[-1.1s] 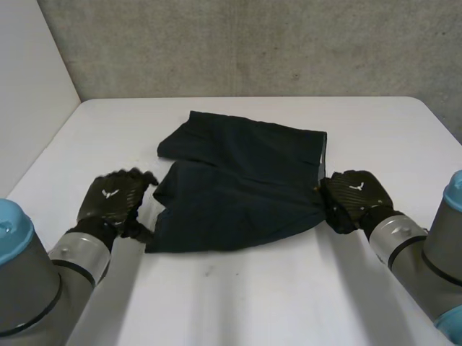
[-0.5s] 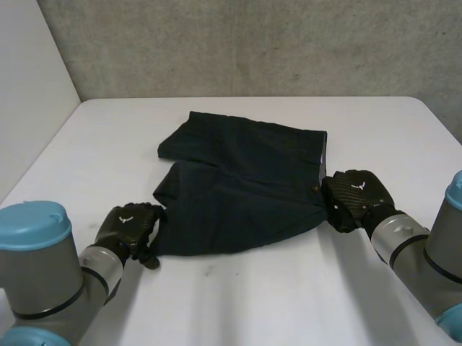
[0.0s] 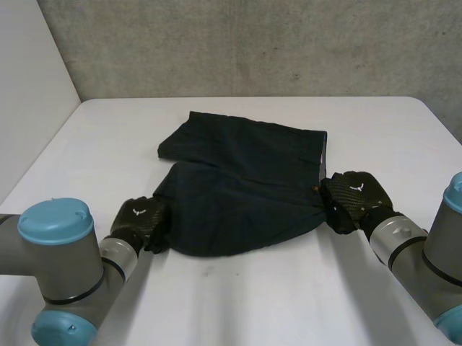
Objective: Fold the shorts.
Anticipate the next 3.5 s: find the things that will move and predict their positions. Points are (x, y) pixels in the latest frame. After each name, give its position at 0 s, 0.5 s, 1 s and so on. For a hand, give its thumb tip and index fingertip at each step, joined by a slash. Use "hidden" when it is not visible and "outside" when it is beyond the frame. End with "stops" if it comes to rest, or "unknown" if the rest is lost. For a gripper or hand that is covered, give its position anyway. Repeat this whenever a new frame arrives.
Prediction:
dark shorts: (239, 183) (241, 184) (249, 205) (261, 186) (261, 181) (261, 182) (270, 189) (279, 193)
left robot hand: (165, 245)/(171, 224) (156, 215)/(162, 197) (164, 188)/(171, 172) (194, 140)/(201, 128) (189, 136)/(205, 82) (175, 228)/(184, 159) (172, 231)/(181, 165) (170, 218)/(178, 149)
right robot hand: (324, 213)/(320, 194) (328, 208)/(322, 189) (336, 208)/(329, 194) (326, 161)/(319, 150) (342, 164)/(327, 116) (335, 236)/(319, 195) (358, 214)/(349, 194) (257, 174)/(247, 156)

